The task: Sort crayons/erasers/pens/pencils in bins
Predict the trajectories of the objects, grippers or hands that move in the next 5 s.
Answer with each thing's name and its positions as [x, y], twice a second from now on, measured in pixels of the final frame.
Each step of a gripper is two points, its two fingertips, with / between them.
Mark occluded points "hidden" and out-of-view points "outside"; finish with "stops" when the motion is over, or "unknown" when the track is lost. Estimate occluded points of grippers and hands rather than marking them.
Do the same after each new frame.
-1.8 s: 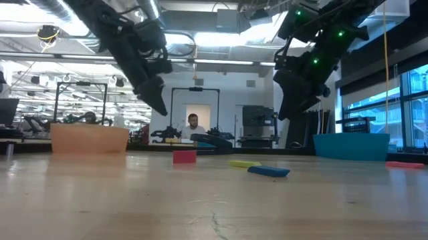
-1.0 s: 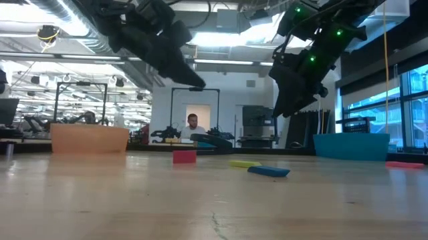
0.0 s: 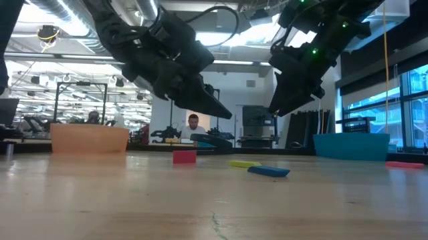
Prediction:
red eraser: [185, 157] [185, 157] [185, 157] [185, 157] [185, 157] [185, 157] [185, 157] [185, 157] [192, 155] [221, 115] [229, 88]
robot's left gripper: [231, 117]/[228, 116] [228, 124]/[228, 124] [208, 145]/[208, 146] [198, 133]/[201, 132] [189, 135]/[194, 134] [180, 139]/[186, 138] [180, 143]/[186, 143] [181, 168]/[186, 168] [195, 162]/[195, 162] [226, 119]/[226, 119] [234, 91]/[234, 90]
robot's right gripper: [270, 112]/[278, 115] [272, 114]/[280, 115] [268, 110]/[275, 110] [251, 94]/[258, 95] [242, 83]/[249, 84] [246, 86]/[252, 88] [249, 90]/[255, 90] [256, 103]/[264, 103] [256, 105]/[262, 105] [248, 89]/[250, 97] [236, 65]/[240, 74]

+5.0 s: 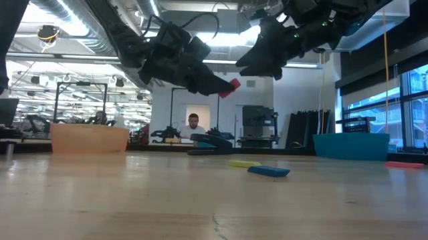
red eraser: [229, 88] [229, 85] [229, 84] [229, 85] [245, 92] [280, 92] [322, 92] [347, 115] [348, 115] hidden hidden
robot's left gripper: [234, 91]/[234, 90] [235, 84]/[235, 84] [235, 84]/[235, 84] [236, 86]/[236, 85] [227, 105]/[229, 103] [221, 115]/[223, 114] [224, 114]/[225, 113] [227, 112]/[228, 112] [229, 111]/[229, 110] [229, 111]/[229, 110] [234, 104]/[230, 102]
robot's right gripper: [236, 65]/[240, 74] [233, 77]/[236, 85] [233, 77]/[234, 79] [234, 78]/[234, 79] [242, 84]/[243, 85] [277, 91]/[277, 91] [323, 86]/[324, 86] [347, 112]/[349, 111] [339, 113]/[351, 110] [335, 117]/[348, 116] [319, 117]/[331, 118]

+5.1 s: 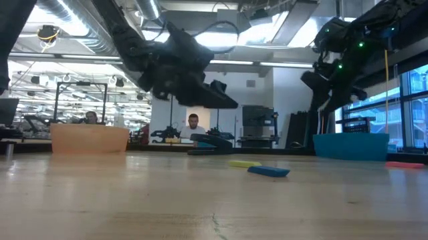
yellow eraser: [245, 164] [245, 164] [248, 148] [250, 133] [252, 100] [254, 81] [254, 80] [281, 89] [320, 107] hidden hidden
robot's left gripper: [236, 105]/[228, 103] [243, 144]/[231, 145] [244, 167]/[233, 169] [245, 160]/[243, 161] [248, 96]/[249, 96] [250, 81]/[251, 82] [250, 79]/[251, 81] [248, 82]/[250, 85] [239, 113]/[238, 112] stops
robot's right gripper: [311, 113]/[323, 115] [298, 105]/[308, 109] [292, 101]/[302, 105] [286, 95]/[295, 100] [271, 78]/[277, 88] [249, 70]/[254, 85] [250, 72]/[253, 82] [259, 84]/[259, 85] [330, 112]/[332, 111] [338, 119]/[341, 118] [311, 118]/[321, 117]

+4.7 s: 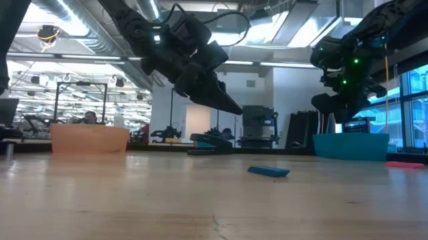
blue eraser: [269, 171] [269, 171] [269, 171] [269, 171] [273, 171] [283, 159] [300, 128] [317, 97] [326, 93] [332, 92] [326, 91]
robot's left gripper: [242, 114]/[239, 113] [247, 104]/[243, 102] [288, 127]/[282, 123] [278, 162]/[264, 157] [274, 197]/[265, 198] [275, 153]/[273, 155] [287, 108]/[289, 109] [316, 98]/[319, 97] [328, 86]/[331, 85] [336, 85]/[339, 84] [329, 90]/[332, 89]
robot's right gripper: [338, 122]/[345, 120] [297, 111]/[306, 110] [291, 105]/[298, 105] [292, 104]/[299, 106] [291, 100]/[299, 103] [294, 98]/[302, 101] [311, 90]/[318, 91] [329, 63]/[335, 60] [334, 60]/[341, 58] [333, 51]/[341, 48] [336, 55]/[343, 51]

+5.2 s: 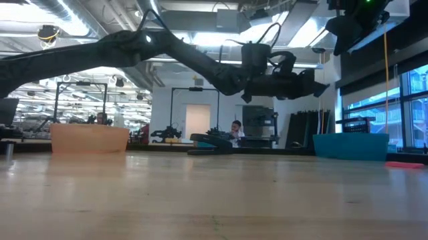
blue eraser: [321, 90] [314, 87] [318, 88] [324, 92] [330, 92] [335, 87] [340, 82] [343, 79] [344, 79] [345, 83] [348, 124]
robot's left gripper: [323, 88]/[326, 87] [316, 85]/[319, 83] [319, 86]/[322, 85] [326, 85]/[329, 83] [329, 90]/[332, 88] [330, 90]/[333, 89] [344, 74]/[346, 74] [347, 72]/[349, 72] [346, 73]/[348, 73] [331, 87]/[337, 84] [317, 102]/[322, 98]
robot's right gripper: [336, 55]/[343, 51] [336, 55]/[344, 52] [336, 56]/[343, 52] [341, 62]/[348, 59] [339, 63]/[347, 61] [347, 71]/[357, 69] [354, 52]/[364, 57] [343, 71]/[353, 76] [347, 73]/[349, 74] [350, 78]/[351, 78] [348, 119]/[350, 119]

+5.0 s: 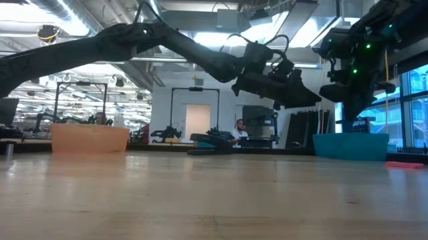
pink eraser: [405, 165] [405, 165] [405, 165] [405, 165] [404, 165] [403, 165] [370, 149] [336, 115] hidden hidden hidden
robot's left gripper: [317, 102]/[322, 98] [338, 106]/[342, 105] [339, 127]/[344, 128] [316, 95]/[319, 93] [330, 92]/[334, 90] [352, 82]/[361, 80] [327, 142]/[333, 145] [267, 126]/[272, 126] [261, 127]/[267, 127] [259, 128]/[265, 128] [246, 110]/[251, 109]
robot's right gripper: [348, 119]/[350, 119] [338, 110]/[351, 109] [389, 111]/[401, 113] [390, 141]/[399, 143] [404, 170]/[412, 168] [401, 171]/[403, 170] [376, 156]/[378, 156] [335, 117]/[338, 118] [339, 123]/[343, 122] [333, 145]/[341, 144] [325, 129]/[340, 127]

